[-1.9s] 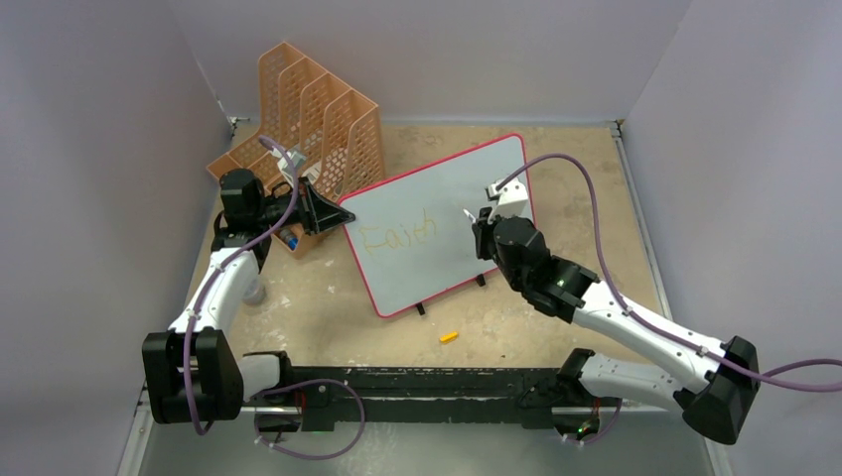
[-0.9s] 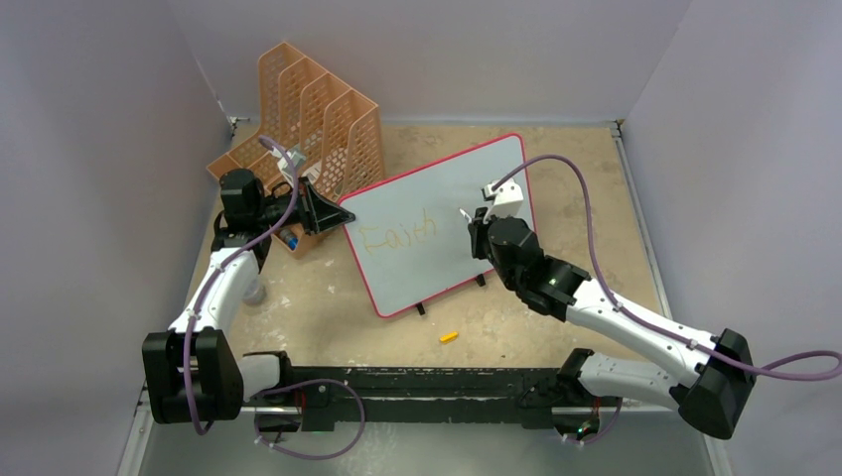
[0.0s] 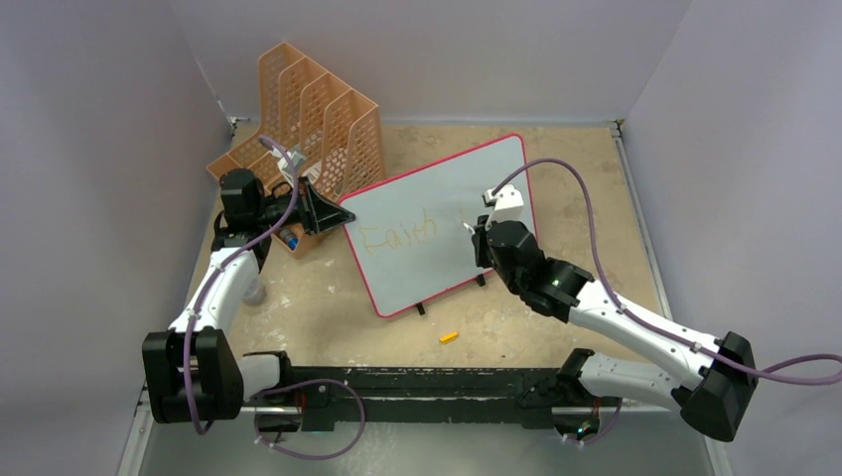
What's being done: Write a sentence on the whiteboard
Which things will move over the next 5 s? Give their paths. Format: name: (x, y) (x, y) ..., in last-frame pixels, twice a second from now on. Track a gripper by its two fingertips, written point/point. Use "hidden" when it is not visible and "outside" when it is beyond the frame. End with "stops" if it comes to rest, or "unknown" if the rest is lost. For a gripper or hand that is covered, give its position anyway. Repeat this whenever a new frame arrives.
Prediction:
white marker pen: (476, 234) (476, 227) (477, 222) (479, 220) (479, 220) (479, 225) (480, 227) (479, 221) (482, 217) stops
robot's right gripper: (475, 235)/(478, 234) (479, 225)/(482, 224) (476, 221)/(480, 221) (478, 221)/(481, 220) (478, 220)/(481, 220) (477, 226)/(480, 225) (478, 231)/(481, 230) (478, 221)/(481, 220) stops

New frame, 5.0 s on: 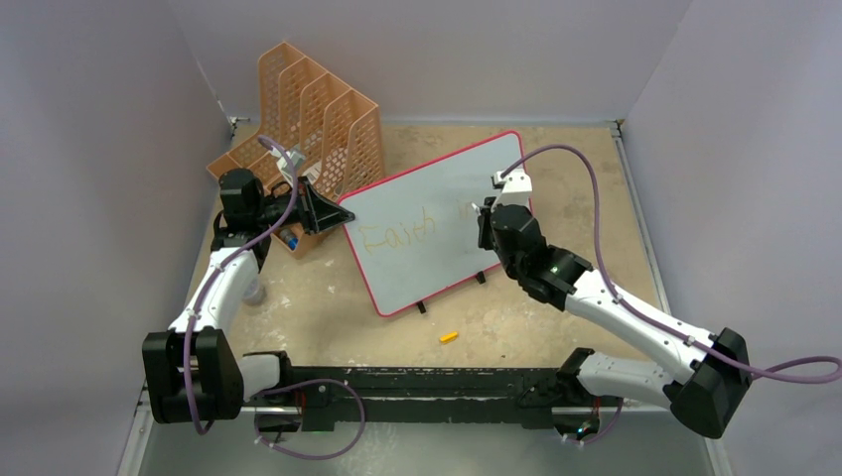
white marker pen: (484, 216) (487, 217) (488, 226) (492, 224) (465, 240) (447, 253) (436, 262) (426, 271) (420, 276) (412, 280) (404, 282)
robot's right gripper: (482, 216)/(485, 216) (486, 217)/(489, 217) (486, 226)/(489, 226) (489, 225)/(492, 224) (471, 235)/(474, 235) (442, 255)/(445, 254) (429, 266)/(432, 264) (423, 274)/(426, 272) (418, 278)/(421, 277) (409, 282)/(412, 280) (400, 282)/(403, 280)

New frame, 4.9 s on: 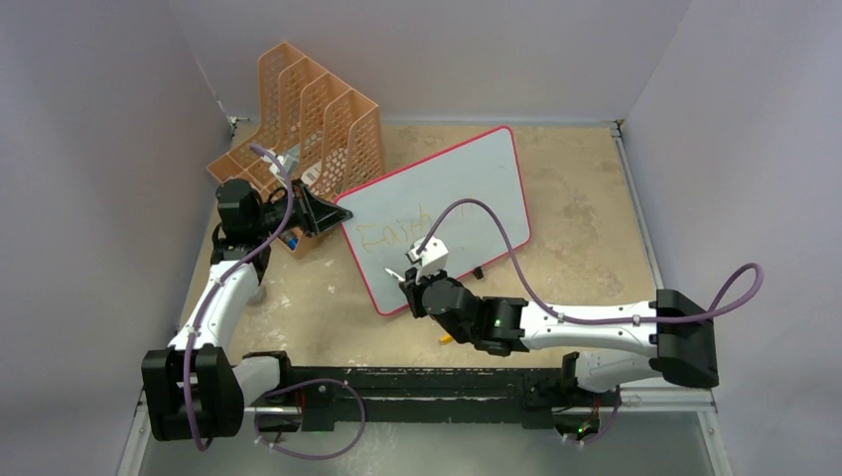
robot's right gripper: (401, 282)/(404, 280) (398, 283)/(401, 282) (403, 288)/(405, 286) (407, 283)/(410, 282) (407, 284)/(410, 283) (404, 284)/(408, 282) (405, 282)/(408, 280) (403, 282)/(406, 281) (405, 287)/(408, 286) (404, 299)/(407, 297) (409, 294)/(412, 293)

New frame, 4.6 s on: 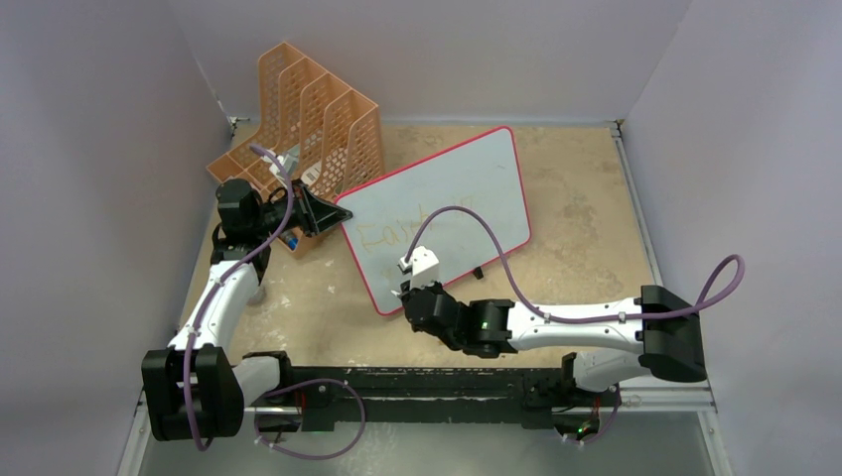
white marker pen: (405, 297) (407, 291) (410, 284) (411, 278) (410, 276) (408, 278) (410, 281) (413, 281) (415, 279) (415, 273) (413, 271)
robot's right gripper: (405, 301)/(407, 299) (411, 289)/(414, 287) (407, 287)/(410, 286) (412, 278)/(415, 277) (409, 275)/(412, 274) (408, 278)/(410, 277) (409, 282)/(412, 280) (413, 282)/(416, 281) (414, 279)/(417, 278) (414, 274)/(417, 273) (410, 271)/(413, 270)

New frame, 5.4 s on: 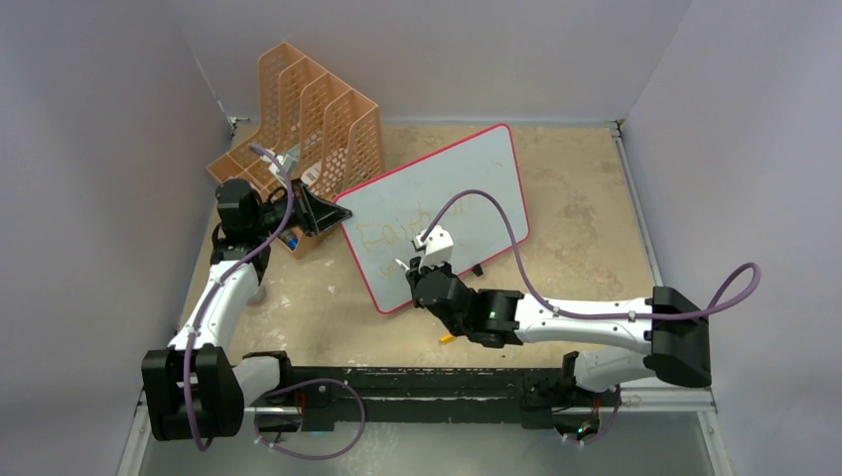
white marker pen: (410, 271) (415, 270) (418, 270) (417, 270) (417, 270) (419, 272) (422, 275) (425, 274) (424, 265) (425, 267) (427, 273)
robot's right gripper: (409, 271)/(412, 270) (415, 269)/(418, 268) (418, 272)/(421, 271) (416, 272)/(419, 270) (416, 271)/(419, 270) (417, 274)/(420, 273) (423, 277)/(426, 276) (425, 274)/(428, 273) (423, 267)/(426, 266) (422, 268)/(426, 267) (427, 276)/(430, 275)

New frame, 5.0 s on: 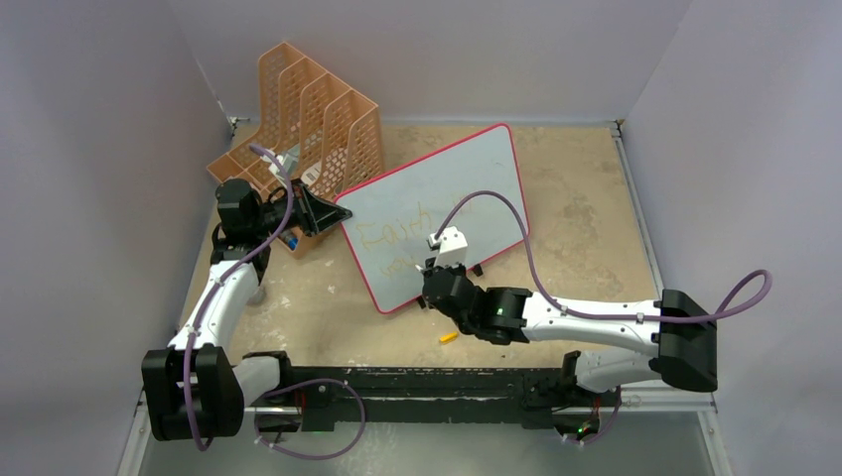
white marker pen: (428, 274) (430, 270) (431, 265) (429, 264) (430, 266) (433, 270) (433, 269) (434, 267) (432, 266) (435, 259) (438, 258)
robot's right gripper: (427, 276)/(430, 275) (430, 272)/(434, 271) (431, 265)/(434, 264) (428, 264)/(431, 263) (429, 267)/(433, 267) (433, 273)/(436, 272) (433, 272)/(436, 271) (432, 269)/(435, 268) (430, 266)/(433, 265) (434, 260)/(437, 260) (436, 258)/(439, 257)

